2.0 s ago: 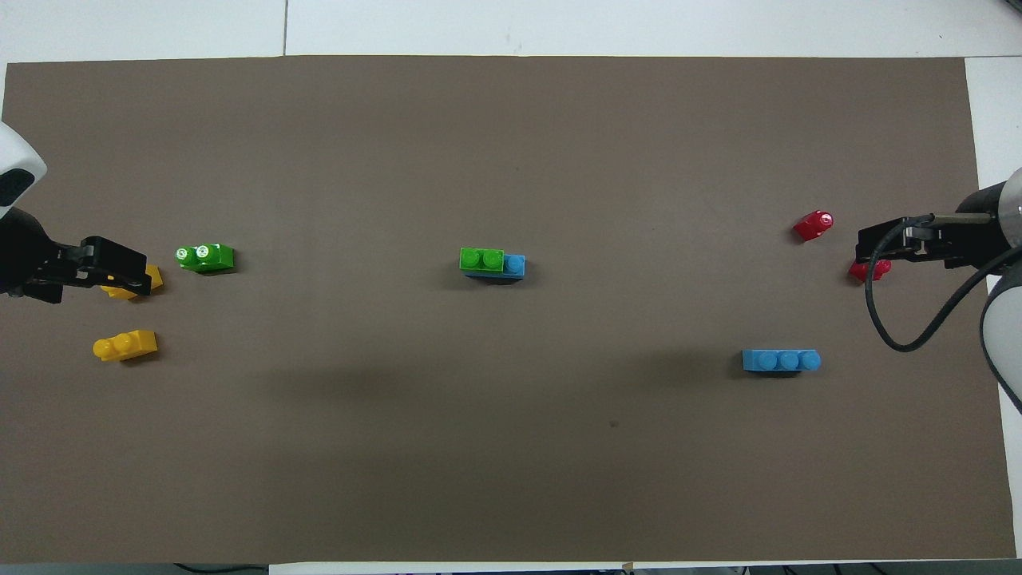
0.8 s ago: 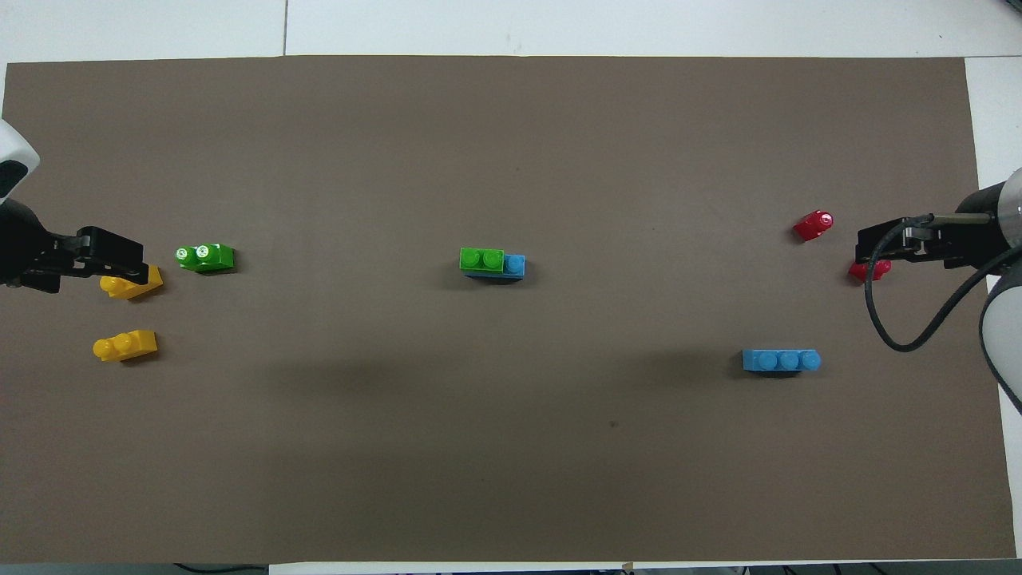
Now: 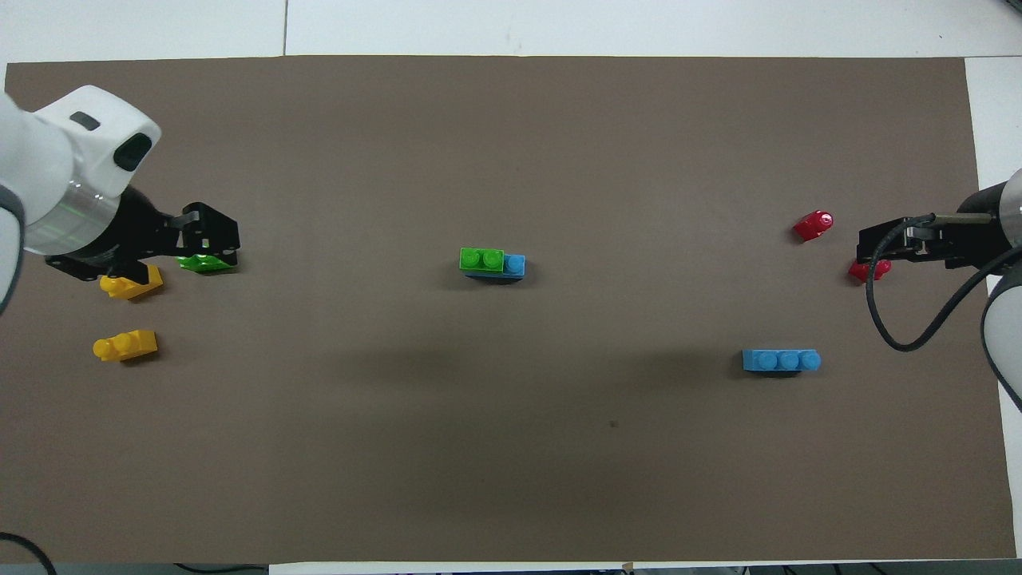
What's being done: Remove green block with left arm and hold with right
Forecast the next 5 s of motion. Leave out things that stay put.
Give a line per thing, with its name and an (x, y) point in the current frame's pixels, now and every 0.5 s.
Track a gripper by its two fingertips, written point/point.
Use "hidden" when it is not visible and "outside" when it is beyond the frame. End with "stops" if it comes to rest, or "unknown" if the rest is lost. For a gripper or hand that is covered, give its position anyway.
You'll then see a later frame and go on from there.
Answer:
robot's left gripper: (228, 255)/(146, 273) (321, 215)/(253, 253) (376, 170)/(337, 231) (425, 185)/(407, 251) (470, 228)/(463, 289) (466, 207)/(472, 268) (469, 215)/(475, 273) (468, 220)/(475, 278) (470, 228)/(476, 284) stops
robot's right gripper: (947, 257)/(863, 254) (931, 254)/(857, 218) (809, 291)/(773, 225) (716, 302)/(701, 236) (649, 299)/(644, 237) (607, 302)/(606, 241) (580, 304)/(580, 246) (552, 304)/(553, 248) (534, 300)/(536, 243) (526, 289)/(527, 233) (523, 283)/(525, 228)

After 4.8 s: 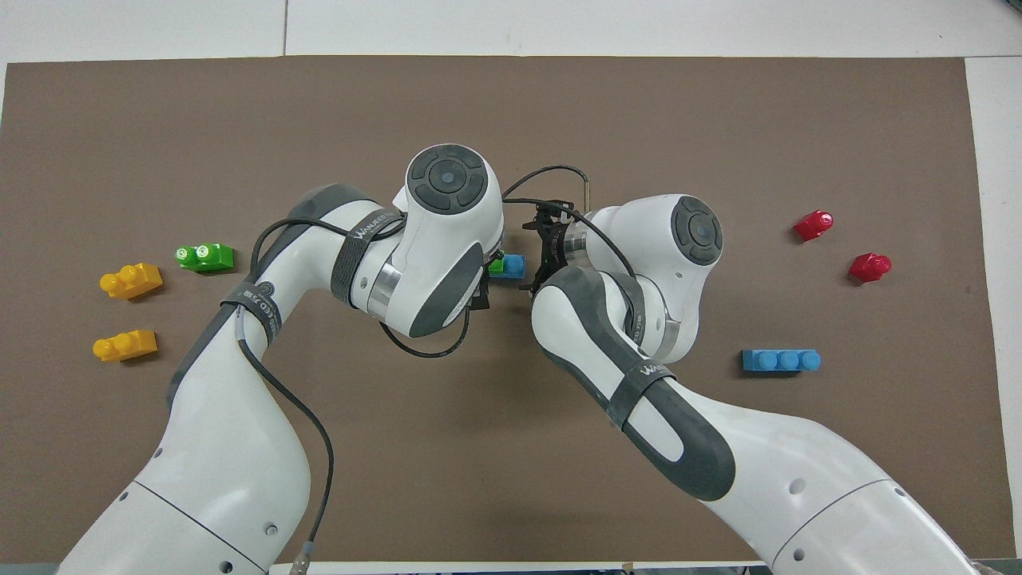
green two-stud block: (482, 260) (482, 260) (482, 260) (483, 258) (483, 256) (482, 255) (480, 252) (459, 244) (385, 254) (312, 292) (216, 328)
long blue block: (493, 267) (493, 267) (493, 267) (494, 262) (494, 258) (493, 257) (492, 257) (492, 257) (500, 244) (545, 205) (650, 190)
robot's left gripper: (474, 233)/(479, 289) (474, 233)/(480, 289) (473, 234)/(479, 290) (473, 234)/(480, 290) (473, 235)/(480, 291) (472, 240)/(479, 280) (472, 242)/(475, 264) (453, 232)/(455, 255) (381, 235)/(376, 258) (317, 276)/(302, 296) (220, 309)/(196, 321)
robot's right gripper: (525, 284)/(527, 229) (514, 285)/(517, 230) (511, 284)/(513, 235) (510, 273)/(513, 241) (509, 267)/(510, 247) (508, 267)/(510, 247) (508, 267)/(509, 247) (508, 267)/(509, 247) (509, 261)/(510, 241) (556, 211)/(557, 190) (671, 200)/(670, 179)

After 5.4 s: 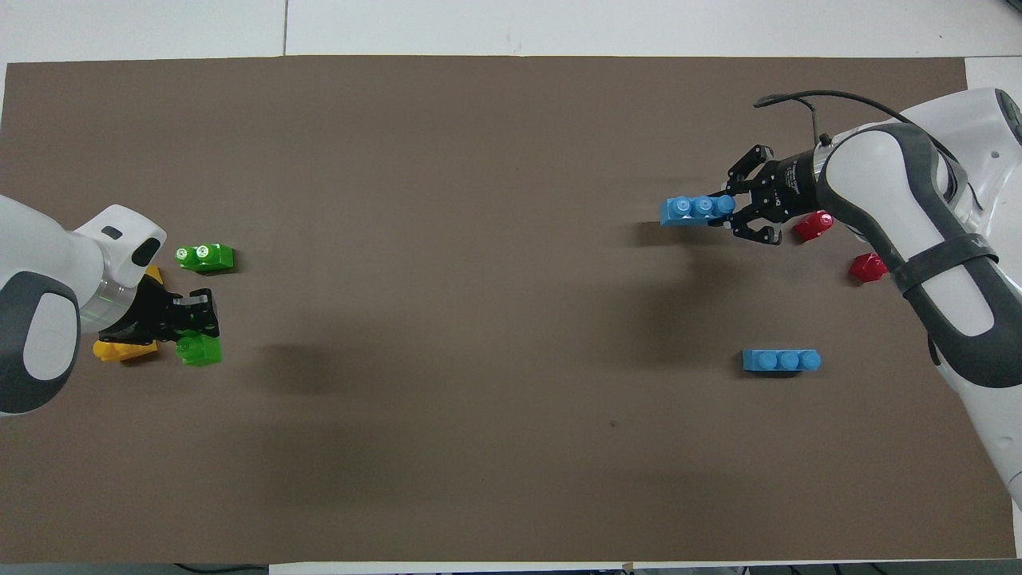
long blue block: (698, 209) (710, 249) (738, 269) (744, 276) stops
robot's left gripper: (212, 328)/(188, 335) (210, 338)/(188, 344) (210, 336)/(189, 340) (216, 332)/(195, 336) (220, 334)/(199, 337) (225, 335)/(198, 339) (230, 320)/(174, 329) (199, 290)/(137, 299) (158, 282)/(87, 292) (137, 269)/(63, 278) (139, 260)/(63, 268)
robot's right gripper: (711, 223)/(709, 202) (723, 261)/(721, 240) (753, 279)/(752, 259) (756, 285)/(754, 265) (760, 291)/(757, 253) (784, 268)/(780, 212) (844, 228)/(819, 165) (884, 222)/(824, 183) (936, 230)/(859, 220) (957, 251)/(875, 250) (957, 250)/(875, 252)

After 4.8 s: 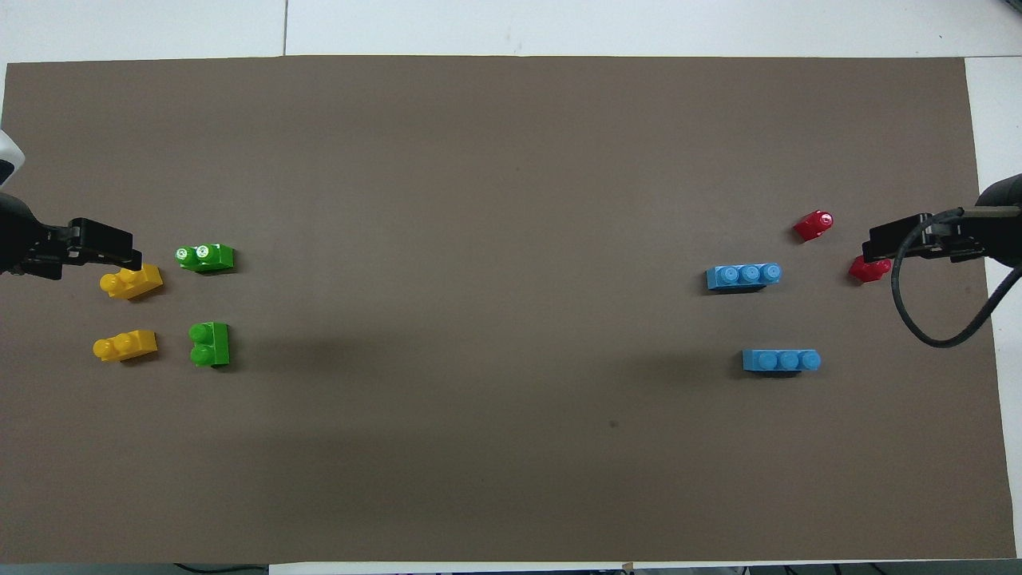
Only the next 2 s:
robot's left gripper: (132, 260)/(56, 269) (143, 256)/(66, 264) (142, 253)/(64, 260) (147, 251)/(68, 256) (147, 246)/(65, 249)

